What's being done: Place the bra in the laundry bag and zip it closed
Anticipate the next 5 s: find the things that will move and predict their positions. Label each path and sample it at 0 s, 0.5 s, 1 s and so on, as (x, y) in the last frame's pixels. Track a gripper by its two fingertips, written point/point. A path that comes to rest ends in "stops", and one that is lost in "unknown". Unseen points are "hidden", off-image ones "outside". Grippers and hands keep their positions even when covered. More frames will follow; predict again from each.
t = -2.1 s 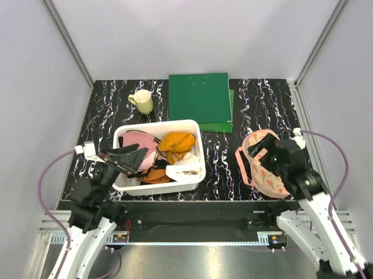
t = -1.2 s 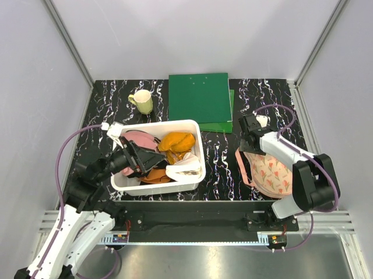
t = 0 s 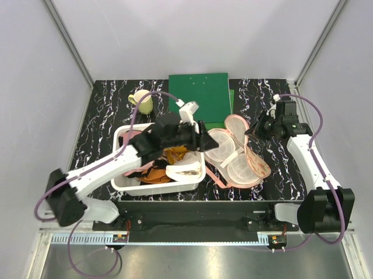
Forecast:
pink floral laundry bag: (239, 153) (244, 154) (252, 154) stops
pink bra with black straps: (139, 144) (139, 144) (139, 144) (139, 144) (139, 144) (139, 144) (139, 145) (138, 145) (138, 145) (140, 139) (161, 119)
robot's left gripper: (209, 143)/(218, 145) (232, 153)/(239, 154) (215, 145)/(225, 149) (167, 150)/(184, 155) (148, 145)/(167, 145) (140, 142)/(158, 137) (129, 157)/(143, 145) (130, 165)/(138, 153) (129, 161)/(130, 158) (124, 140)/(124, 140) (144, 112)/(144, 112)
robot's right gripper: (246, 133)/(246, 133) (265, 134)/(265, 134) (271, 126)/(290, 135) (251, 140)/(266, 151) (267, 152)/(280, 166) (221, 127)/(240, 129) (191, 161)/(208, 155) (195, 167)/(211, 161) (197, 169)/(213, 163) (197, 167)/(213, 161) (187, 156)/(202, 147)

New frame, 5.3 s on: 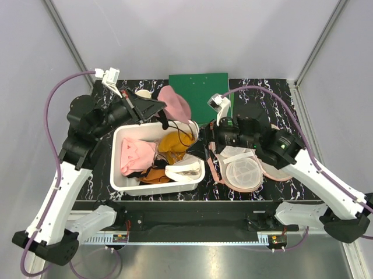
pink bra with black straps: (174, 106) (196, 122) (227, 130) (250, 142) (229, 155) (240, 147) (262, 144) (259, 124) (260, 151) (257, 155) (256, 156)
white bin of clothes: (157, 157) (157, 157) (157, 157) (157, 157) (157, 157) (157, 157) (157, 157) (157, 157) (157, 157) (151, 158) (149, 159)
robot's left gripper: (165, 102)/(165, 102) (205, 109)/(205, 109) (231, 115)/(234, 114) (216, 124)/(229, 111) (223, 143)/(234, 122) (240, 148)/(252, 129) (259, 127)/(259, 127) (270, 109)/(270, 109) (247, 158)/(247, 158) (234, 165)/(246, 160) (233, 151)/(243, 152)
robot's right gripper: (187, 150)/(200, 138) (204, 131)/(222, 117) (238, 135)/(238, 135) (247, 151)/(247, 151) (245, 161)/(245, 161) (251, 157)/(251, 157) (256, 162)/(271, 146) (287, 142)/(312, 144) (263, 148)/(284, 155) (249, 155)/(269, 167) (253, 134)/(267, 143)

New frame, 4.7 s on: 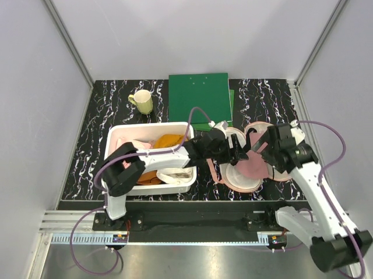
pink bra with black straps: (255, 157) (256, 156) (257, 157) (257, 157) (256, 157) (251, 156) (247, 155) (245, 153) (245, 153) (245, 152) (245, 148)
robot's left gripper: (234, 160)/(247, 157) (230, 153)/(241, 154) (226, 163)/(237, 165) (236, 165)/(236, 165) (240, 167)/(240, 167) (221, 160)/(229, 161) (225, 143)/(235, 141) (230, 143)/(238, 140) (230, 146)/(238, 143) (231, 145)/(239, 142) (233, 139)/(233, 139)
robot's right gripper: (255, 149)/(272, 163) (249, 129)/(256, 133) (245, 138)/(251, 141) (248, 143)/(248, 143) (251, 137)/(251, 137) (233, 140)/(237, 141) (244, 142)/(257, 154) (247, 164)/(254, 178) (249, 169)/(255, 181) (251, 171)/(253, 177) (255, 167)/(255, 167)

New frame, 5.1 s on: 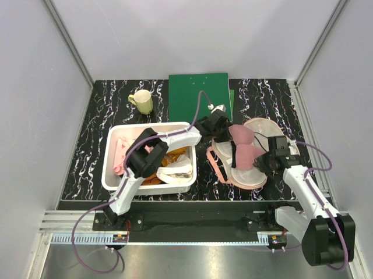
pink floral laundry bag: (255, 152) (255, 152) (255, 152) (255, 152) (255, 152) (255, 152) (255, 152) (255, 153) (249, 153) (241, 155) (230, 159)
pink bra with black straps: (245, 148) (243, 147) (244, 153) (246, 157) (248, 158) (248, 158) (249, 158) (250, 158) (248, 158) (242, 160) (228, 162)
robot's left gripper: (232, 139)/(232, 139) (231, 140)/(231, 140) (230, 146)/(230, 146) (229, 151)/(231, 150) (226, 140)/(235, 141) (249, 166)/(254, 167) (248, 168)/(253, 170) (246, 169)/(252, 170) (247, 149)/(257, 149) (228, 143)/(236, 142) (219, 141)/(227, 141)
robot's right gripper: (255, 165)/(255, 165) (255, 159)/(255, 159) (260, 169)/(260, 169) (261, 169)/(265, 173) (277, 136)/(292, 151) (292, 141)/(304, 157) (293, 149)/(305, 161) (297, 154)/(297, 154) (286, 145)/(286, 145) (261, 154)/(261, 154) (243, 159)/(243, 159)

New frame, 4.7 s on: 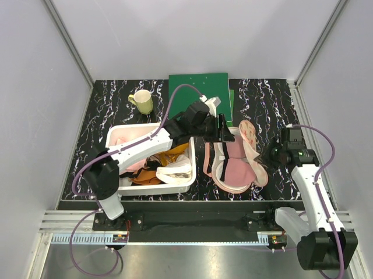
pink floral laundry bag: (238, 157) (225, 160) (224, 158) (224, 157) (227, 158) (231, 162) (230, 161) (229, 159) stops
pink bra with black straps: (237, 161) (222, 163) (220, 163) hidden hidden hidden (221, 166) hidden hidden hidden hidden
robot's left gripper: (225, 139)/(234, 139) (214, 139)/(221, 140) (207, 151)/(215, 154) (218, 173)/(231, 185) (232, 177)/(236, 181) (232, 182)/(239, 190) (218, 174)/(227, 184) (219, 165)/(231, 176) (216, 147)/(227, 153) (219, 135)/(219, 135) (214, 142)/(214, 142)
robot's right gripper: (256, 160)/(256, 160) (232, 156)/(232, 157) (220, 154)/(220, 154) (228, 151)/(228, 151) (238, 151)/(238, 151) (241, 159)/(241, 159) (224, 151)/(226, 153) (219, 142)/(228, 150) (239, 155)/(250, 166) (247, 173)/(247, 174) (241, 168)/(241, 168)

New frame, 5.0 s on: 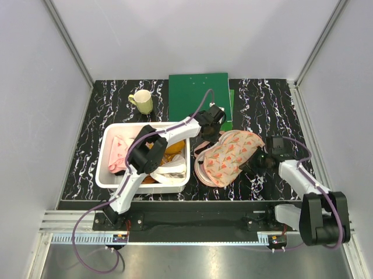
pink floral laundry bag: (228, 158) (223, 155) (223, 155) (224, 155) (222, 152) (222, 151) (222, 151) (227, 149) (236, 146) (239, 147) (241, 148)
robot's left gripper: (214, 142)/(214, 142) (216, 144)/(216, 144) (205, 134)/(213, 136) (211, 146)/(224, 152) (207, 147)/(216, 151) (212, 148)/(214, 149) (213, 148)/(217, 150) (206, 141)/(218, 147) (218, 179)/(222, 184) (227, 175)/(235, 181) (228, 171)/(234, 175)
robot's right gripper: (240, 167)/(240, 167) (233, 161)/(234, 161) (235, 156)/(239, 159) (234, 158)/(245, 169) (226, 162)/(235, 174) (225, 156)/(230, 167) (227, 163)/(229, 165) (232, 162)/(232, 162) (236, 162)/(236, 162) (238, 161)/(238, 162) (239, 163)/(239, 163)

